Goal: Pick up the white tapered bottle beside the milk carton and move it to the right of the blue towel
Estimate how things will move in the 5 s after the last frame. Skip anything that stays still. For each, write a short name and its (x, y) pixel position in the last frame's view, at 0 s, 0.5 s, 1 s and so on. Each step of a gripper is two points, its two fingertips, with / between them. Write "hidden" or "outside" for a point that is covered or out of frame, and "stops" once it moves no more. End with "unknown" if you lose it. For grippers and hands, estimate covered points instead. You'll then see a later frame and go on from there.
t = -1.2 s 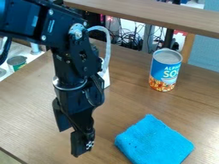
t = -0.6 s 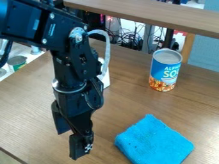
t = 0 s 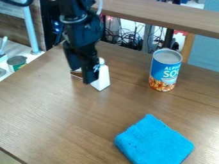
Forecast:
white tapered bottle: (100, 76) (100, 76) (100, 76) (100, 76) (98, 74) (96, 75) (98, 55) (119, 59) (159, 90) (193, 121) hidden
brown and white milk carton: (79, 59) (79, 59) (79, 59) (79, 59) (76, 58) (75, 57) stops
black robot gripper: (76, 68)/(89, 83) (90, 52)/(102, 64) (89, 52)/(101, 63) (90, 59)/(104, 68) (90, 65)/(101, 72) (88, 69)/(99, 76) (88, 48)/(101, 55) (109, 50)/(123, 59) (149, 78)/(164, 91) (185, 107)/(200, 127) outside

